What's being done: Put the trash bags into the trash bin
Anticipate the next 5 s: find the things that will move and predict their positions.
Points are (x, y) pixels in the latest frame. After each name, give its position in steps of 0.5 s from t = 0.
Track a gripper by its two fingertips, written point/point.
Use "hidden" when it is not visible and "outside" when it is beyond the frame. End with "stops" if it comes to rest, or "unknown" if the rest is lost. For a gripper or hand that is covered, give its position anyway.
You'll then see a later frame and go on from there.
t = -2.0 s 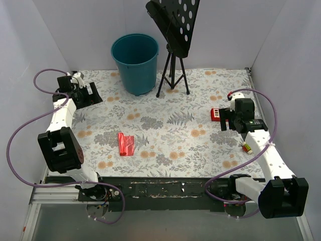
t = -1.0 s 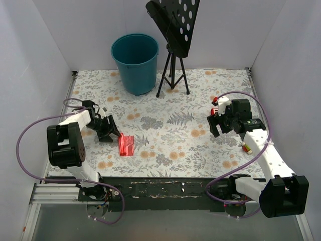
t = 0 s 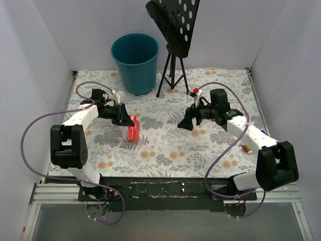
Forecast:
red trash bag roll: (131, 129) (136, 126) (135, 126) (145, 141) (143, 140) (142, 136) (148, 132) (149, 130) (158, 130) (174, 131) (176, 131)
red plastic trash bag: (136, 131) (143, 127) (144, 126) (152, 137) (151, 141) (152, 138) (161, 134) (172, 132) (186, 129) (194, 121) (204, 121)
robot's left gripper: (133, 125)/(135, 125) (138, 122)/(138, 124) (138, 122)/(138, 125) (146, 138)/(147, 139) (140, 138)/(146, 138) (140, 134)/(147, 134) (141, 132)/(147, 132) (143, 132)/(149, 132) (146, 130)/(152, 130) (151, 125)/(160, 124) (164, 126)/(174, 126)
robot's right gripper: (177, 125)/(184, 116) (158, 131)/(158, 116) (147, 127)/(146, 115) (152, 132)/(152, 132) (152, 135)/(152, 135) (157, 131)/(157, 131) (169, 127)/(169, 127) (188, 126)/(188, 126) (207, 122)/(207, 122) (207, 104)/(207, 104) (226, 106)/(226, 106)

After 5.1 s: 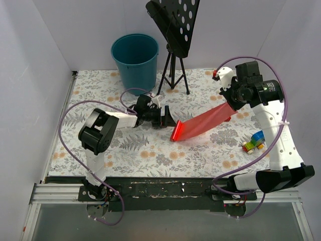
red trash bag roll: (177, 131) (173, 131) (174, 130) (172, 131) (174, 130) (187, 130) (185, 128) (187, 130) (187, 130) (182, 130) (164, 132)
red plastic trash bag: (206, 122) (206, 123) (205, 125) (182, 120) (205, 122) (217, 116) (217, 118) (225, 124) (223, 128) (216, 129) (198, 120)
robot's left gripper: (167, 126)/(176, 126) (174, 126)/(183, 126) (169, 128)/(176, 128) (151, 130)/(161, 131) (160, 123)/(169, 123) (172, 123)/(181, 124) (176, 124)/(186, 126) (182, 126)/(191, 127) (185, 126)/(192, 129) (181, 127)/(182, 128) (143, 129)/(154, 129)
robot's right gripper: (230, 105)/(230, 105) (232, 109)/(232, 109) (226, 111)/(226, 111) (175, 104)/(175, 104) (236, 104)/(236, 104) (245, 96)/(245, 96) (252, 100)/(252, 100) (277, 107)/(277, 107) (276, 113)/(276, 113) (253, 111)/(253, 111) (204, 100)/(204, 100)

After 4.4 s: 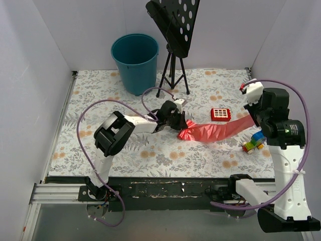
red trash bag roll: (185, 130) (167, 132) (153, 133) (157, 132) (163, 132) (165, 132) (167, 133) (167, 134) (160, 139) (152, 130) (150, 121)
red plastic trash bag: (218, 130) (200, 121) (186, 113) (191, 110) (200, 114) (205, 116) (205, 118) (205, 124) (200, 134) (195, 133) (188, 129)
robot's left gripper: (184, 127)/(186, 127) (144, 130)/(154, 130) (145, 126)/(154, 126) (147, 124)/(156, 123) (152, 123)/(161, 123) (163, 125)/(172, 127) (163, 125)/(171, 126) (164, 126)/(170, 127) (166, 127)/(168, 127) (161, 117)/(162, 119) (159, 104)/(160, 106)
robot's right gripper: (260, 112)/(260, 112) (205, 103)/(205, 103) (216, 77)/(216, 77) (222, 73)/(222, 73) (235, 88)/(235, 88) (250, 86)/(250, 86) (249, 93)/(249, 93) (248, 96)/(248, 96) (241, 108)/(245, 106) (192, 118)/(197, 105) (163, 115)/(165, 102)

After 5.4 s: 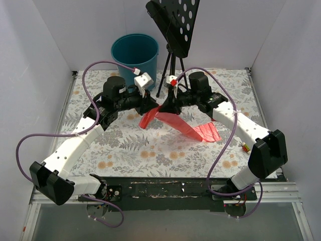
red trash bag roll: (147, 118) (146, 118) (146, 119) (146, 118) (143, 113) (127, 114) (96, 111) (86, 101) (83, 101) stops
red plastic trash bag: (186, 127) (183, 128) (183, 129) (183, 129) (184, 131) (186, 129) (190, 121) (187, 114) (179, 107) (168, 98) (160, 92)
robot's left gripper: (157, 103)/(158, 105) (154, 102)/(156, 104) (155, 104)/(156, 106) (153, 102)/(155, 104) (145, 94)/(147, 95) (124, 102)/(126, 103) (96, 98)/(98, 99) (84, 92)/(87, 93) (84, 85)/(98, 88) (138, 95)/(143, 112) (164, 107)/(164, 122)
robot's right gripper: (158, 110)/(158, 110) (165, 115)/(165, 108) (160, 114)/(161, 104) (153, 110)/(153, 110) (150, 116)/(150, 116) (158, 118)/(158, 118) (165, 104)/(165, 104) (168, 96)/(168, 96) (160, 71)/(160, 71) (149, 57)/(149, 57) (149, 60)/(149, 60)

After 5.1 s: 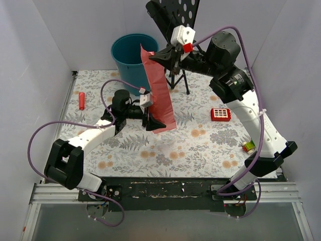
red plastic trash bag: (159, 92) (154, 98) (151, 105) (149, 125) (144, 130) (140, 124) (140, 125) (139, 125) (138, 123) (141, 124) (147, 121)
robot's left gripper: (166, 115)/(166, 126) (159, 125)/(161, 131) (154, 140)/(154, 140) (152, 146)/(152, 147) (150, 131)/(150, 130) (151, 121)/(151, 120) (151, 121)/(151, 120) (152, 120)/(152, 119) (152, 120)/(152, 119) (137, 117)/(137, 109) (117, 111)/(126, 120)
robot's right gripper: (149, 56)/(149, 56) (148, 55)/(148, 55) (143, 64)/(148, 56) (171, 102)/(178, 92) (179, 128)/(180, 115) (165, 128)/(164, 117) (159, 127)/(158, 117) (156, 132)/(154, 124) (151, 125)/(151, 125) (147, 105)/(147, 105) (150, 99)/(150, 99)

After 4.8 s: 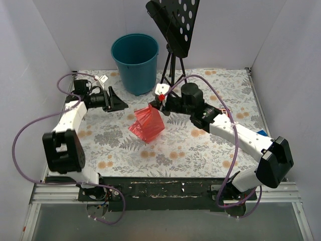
red plastic trash bag: (147, 124) (147, 117) (147, 117) (148, 119) (148, 123) stops
robot's left gripper: (125, 108)/(129, 106) (119, 105)/(128, 120) (134, 101)/(139, 115) (142, 103)/(142, 105) (141, 103)/(142, 104) (141, 106)/(142, 107) (142, 104)/(142, 105) (142, 105)/(143, 106) (148, 99)/(148, 100) (146, 98)/(147, 99) (153, 102)/(153, 103)
robot's right gripper: (149, 104)/(149, 104) (151, 94)/(151, 94) (151, 95)/(151, 95) (151, 97)/(154, 92) (152, 108)/(155, 93) (145, 106)/(146, 98) (146, 103)/(146, 102) (145, 99)/(145, 99) (143, 99)/(143, 99) (146, 101)/(146, 101) (152, 104)/(154, 97)

